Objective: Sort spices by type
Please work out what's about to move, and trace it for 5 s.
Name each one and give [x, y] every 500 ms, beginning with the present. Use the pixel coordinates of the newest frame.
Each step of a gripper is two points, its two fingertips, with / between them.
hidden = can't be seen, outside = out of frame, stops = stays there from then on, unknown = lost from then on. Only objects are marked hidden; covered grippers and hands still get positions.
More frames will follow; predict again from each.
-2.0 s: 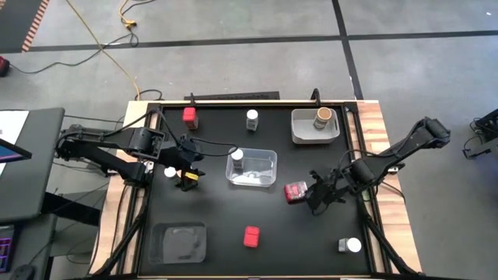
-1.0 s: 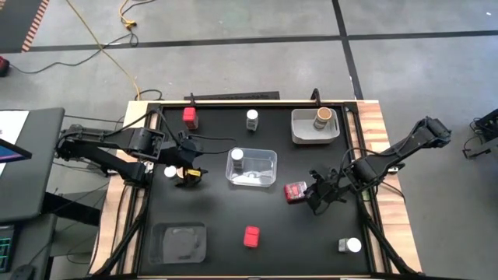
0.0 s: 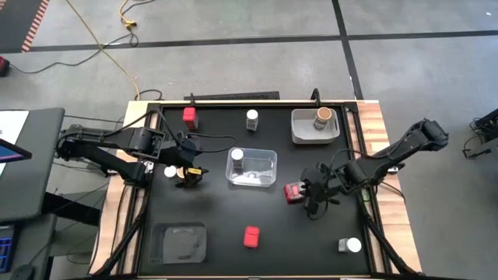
red-lidded spice jar: [296, 192] [296, 192] [296, 192] [296, 192] hidden hidden hidden hidden [286, 163] [255, 171] [249, 170]
robot's left gripper: [202, 152]/[208, 171] [202, 152]/[209, 171] [200, 150]/[210, 167] [200, 147]/[211, 163] [200, 147]/[211, 162] [200, 147]/[211, 162] [200, 147]/[211, 162] [199, 147]/[211, 162] [208, 141]/[218, 157] [225, 147]/[226, 168] [235, 157]/[233, 178]
robot's right gripper: [299, 193]/[301, 187] [295, 191]/[297, 173] [299, 195]/[297, 175] [300, 198]/[297, 178] [299, 197]/[298, 178] [299, 197]/[298, 177] [298, 194]/[297, 181] [297, 190]/[297, 179] [288, 171]/[292, 160] [258, 177]/[261, 166] [248, 175]/[251, 163]

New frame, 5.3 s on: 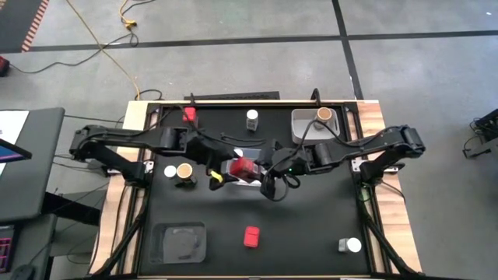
red-lidded spice jar: [245, 170] [246, 170] [246, 170] [246, 170] [224, 182] [203, 195] [188, 212] [177, 231] hidden hidden hidden
robot's left gripper: [242, 159]/[240, 180] [245, 162]/[244, 177] [245, 163]/[245, 176] [245, 163]/[245, 175] [242, 165]/[241, 177] [206, 179]/[206, 192] [176, 210]/[176, 224] [168, 223]/[168, 236] [165, 231]/[167, 244] stops
robot's right gripper: [249, 176]/[252, 164] [251, 177]/[254, 165] [250, 177]/[254, 165] [251, 176]/[255, 163] [257, 179]/[263, 160] [282, 184]/[288, 163] [280, 188]/[286, 167] stops

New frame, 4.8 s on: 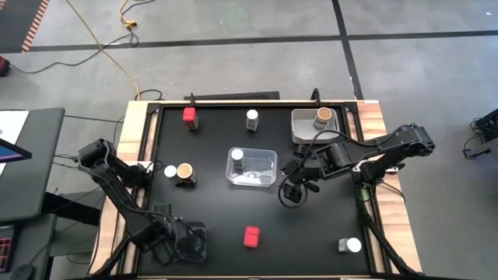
robot's left gripper: [167, 228]/[166, 241] [169, 232]/[168, 245] [168, 228]/[167, 245] [166, 228]/[166, 244] [165, 230]/[165, 247] [164, 226]/[167, 242] [181, 223]/[187, 238] [194, 211]/[199, 227] [217, 209]/[227, 220] [245, 215]/[257, 221] [250, 228]/[265, 234]
robot's right gripper: [279, 187]/[286, 167] [279, 187]/[286, 166] [279, 187]/[286, 166] [279, 187]/[286, 166] [279, 187]/[286, 166] [279, 187]/[286, 167] [283, 191]/[292, 172] [294, 200]/[306, 182] [319, 200]/[328, 183] [329, 193]/[332, 178] [332, 192]/[332, 176]

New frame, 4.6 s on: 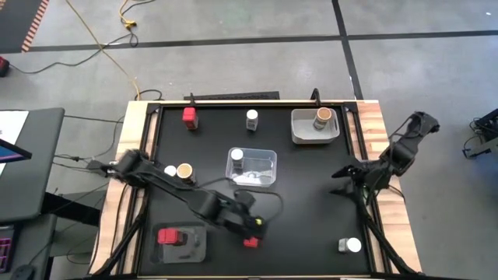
red-lidded spice jar: [251, 236] [251, 236] hidden hidden hidden hidden hidden hidden hidden [191, 243] hidden
robot's left gripper: [251, 220]/[264, 227] [249, 232]/[264, 237] [244, 234]/[260, 238] [245, 238]/[260, 241] [243, 240]/[258, 242] [245, 239]/[256, 242] [240, 230]/[250, 237] [209, 221]/[212, 235] [192, 237]/[191, 252] [185, 237]/[184, 251] [187, 233]/[185, 247]
robot's right gripper: [330, 192]/[332, 177] [332, 192]/[332, 176] [332, 192]/[332, 176] [332, 192]/[332, 176] [331, 192]/[332, 177] [331, 192]/[332, 177] [331, 192]/[332, 177] [327, 188]/[331, 174] [317, 184]/[324, 174] [307, 183]/[315, 175] [304, 185]/[313, 177]

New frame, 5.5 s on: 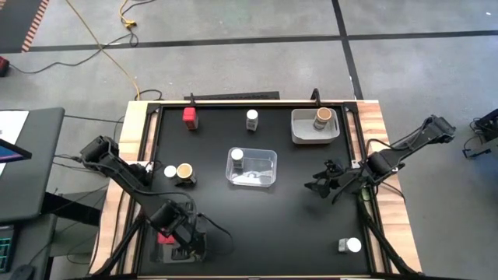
robot's left gripper: [191, 232]/[189, 245] [190, 233]/[188, 246] [191, 233]/[190, 247] [192, 232]/[190, 246] [192, 232]/[190, 246] [189, 229]/[188, 245] [188, 229]/[186, 247] [180, 211]/[177, 231] [204, 204]/[198, 223] [212, 179]/[209, 197] [207, 170]/[206, 187]
robot's right gripper: [305, 185]/[313, 177] [305, 186]/[313, 178] [305, 186]/[313, 178] [305, 186]/[313, 178] [305, 186]/[313, 178] [305, 186]/[313, 178] [305, 186]/[313, 178] [304, 186]/[313, 178] [290, 180]/[301, 175] [266, 135]/[276, 120] [252, 109]/[260, 94]

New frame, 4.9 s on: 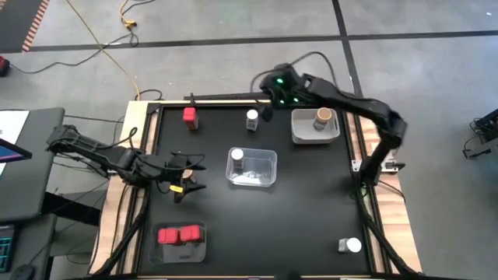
small white-capped spice bottle: [252, 121] [252, 121] [252, 121] [255, 121] [259, 129] [257, 153] [254, 160] stops
robot's right gripper: [253, 108]/[262, 93] [250, 120]/[255, 106] [248, 123]/[252, 110] [252, 121]/[255, 113] [261, 139]/[263, 129] [255, 162]/[257, 152] [252, 166]/[254, 156] [252, 166]/[254, 155] [251, 164]/[253, 151] [261, 157]/[265, 144] [285, 157]/[293, 146]

